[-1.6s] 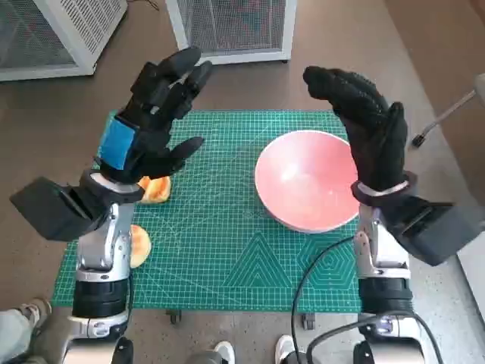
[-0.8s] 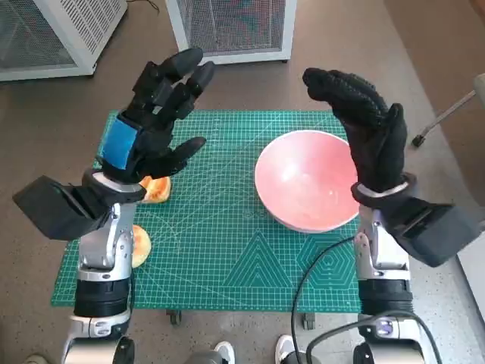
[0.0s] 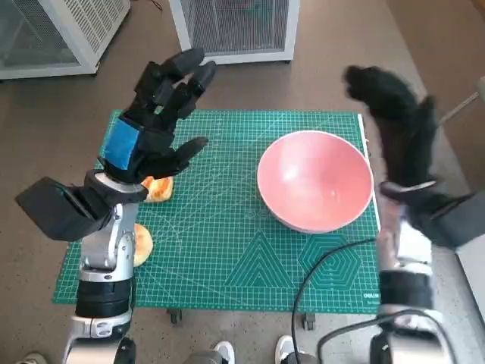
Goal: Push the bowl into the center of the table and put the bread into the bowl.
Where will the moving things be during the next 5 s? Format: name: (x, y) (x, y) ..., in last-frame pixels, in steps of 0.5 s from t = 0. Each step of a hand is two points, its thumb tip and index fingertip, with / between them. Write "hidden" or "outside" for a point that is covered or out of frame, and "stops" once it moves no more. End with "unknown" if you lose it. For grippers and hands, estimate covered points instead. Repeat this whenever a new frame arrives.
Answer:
pink bowl: (312, 181) (312, 181) (312, 181) (309, 182) (292, 183) (275, 184) (260, 186) (250, 188) (244, 189) stops
hand on the left: (206, 140)/(214, 64) (206, 142)/(212, 65) (206, 143)/(210, 67) (205, 145)/(208, 69) (198, 148)/(200, 72) (192, 151)/(192, 76) (186, 153)/(185, 78) (181, 153)/(180, 79) (179, 153)/(177, 79) (183, 154)/(181, 81) (183, 157)/(174, 80)
hand on the right: (430, 98)/(349, 71) (424, 111)/(360, 92) (418, 123)/(372, 113) (409, 132)/(376, 129) (386, 126)/(354, 124) (364, 120)/(332, 120) (345, 116)/(313, 116) (331, 112)/(300, 114) (325, 107)/(295, 109) (363, 83)/(325, 77) (403, 74)/(320, 50)

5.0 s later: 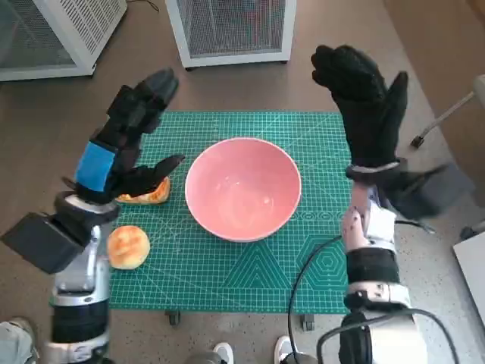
long striped bread: (142, 186) (142, 186) (142, 186) (142, 186) (142, 186) (142, 186) (142, 186) (142, 186) hidden (140, 182) (140, 163)
hand on the left: (183, 157)/(174, 80) (152, 170)/(149, 84) (127, 182)/(131, 89) (129, 192)/(142, 106) (133, 196)/(151, 122) (135, 200)/(154, 136) (136, 206)/(154, 150) (136, 208)/(156, 159) (138, 203)/(159, 163) (139, 200)/(159, 163) (140, 181)/(158, 145)
hand on the right: (403, 74)/(320, 50) (412, 87)/(323, 58) (420, 99)/(326, 65) (420, 101)/(325, 66) (421, 99)/(325, 66) (422, 98)/(326, 66) (423, 99)/(327, 67) (425, 103)/(330, 71) (427, 104)/(331, 71) (430, 106)/(334, 72) (430, 107)/(334, 72)

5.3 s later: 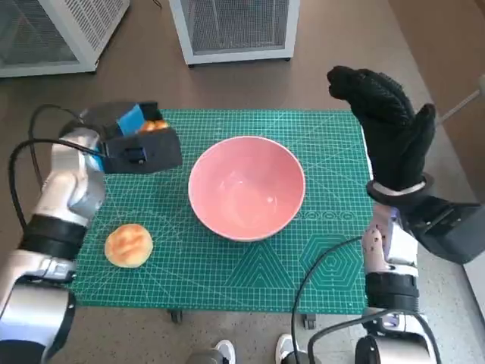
long striped bread: (142, 136) (172, 127) (226, 151) (234, 165) (239, 177) (241, 186) (242, 195) (243, 199) stops
hand on the left: (144, 154)/(160, 118) (165, 149)/(196, 108) (211, 164)/(253, 129) (218, 178)/(262, 145) (211, 191)/(255, 150) (184, 200)/(227, 139) (156, 209)/(199, 127) (135, 224)/(179, 139) (119, 243)/(165, 167) (102, 262)/(150, 195) (111, 268)/(152, 203)
hand on the right: (430, 106)/(333, 71) (430, 107)/(333, 71) (429, 115)/(333, 80) (431, 115)/(336, 80) (431, 116)/(337, 80) (430, 117)/(336, 82) (429, 119)/(335, 84) (428, 118)/(335, 83) (428, 116)/(335, 82) (428, 113)/(334, 81) (427, 111)/(332, 79)

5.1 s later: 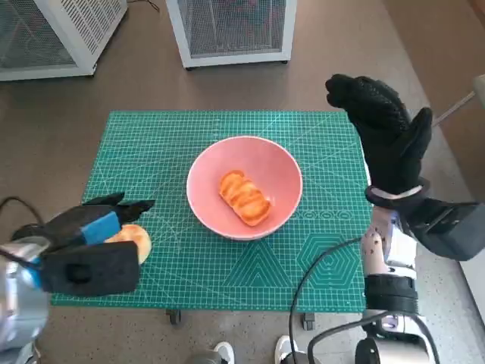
round bread bun: (127, 246) (127, 246) (127, 246) (124, 244) (124, 225) (138, 183) (197, 162) (238, 161) (251, 164) (255, 173) (264, 182)
hand on the left: (114, 269)/(153, 203) (123, 268)/(157, 212) (127, 267)/(157, 227) (125, 264)/(151, 234) (125, 247)/(148, 215) (135, 203)/(163, 171) (187, 180)/(224, 153) (227, 180)/(266, 158) (240, 183)/(277, 165) (239, 181)/(279, 143) (239, 174)/(286, 104)
hand on the right: (427, 110)/(332, 79) (433, 111)/(336, 78) (436, 111)/(339, 78) (437, 111)/(339, 78) (437, 112)/(339, 80) (435, 112)/(338, 80) (434, 112)/(337, 80) (435, 115)/(338, 82) (439, 116)/(341, 83) (441, 117)/(344, 82) (443, 118)/(346, 82)

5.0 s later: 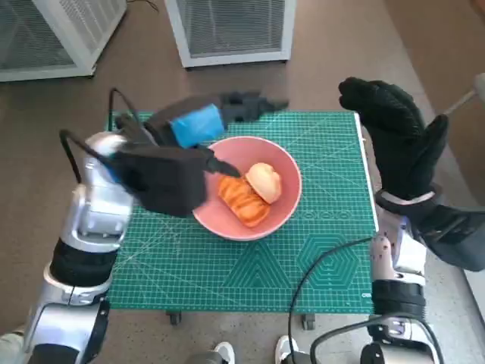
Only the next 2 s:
hand on the left: (239, 174)/(286, 104) (221, 120)/(221, 11) (177, 105)/(170, 14) (152, 108)/(161, 12) (152, 114)/(163, 22)
hand on the right: (443, 118)/(346, 82) (440, 108)/(339, 74) (443, 90)/(337, 56) (445, 77)/(336, 43) (442, 74)/(335, 40)

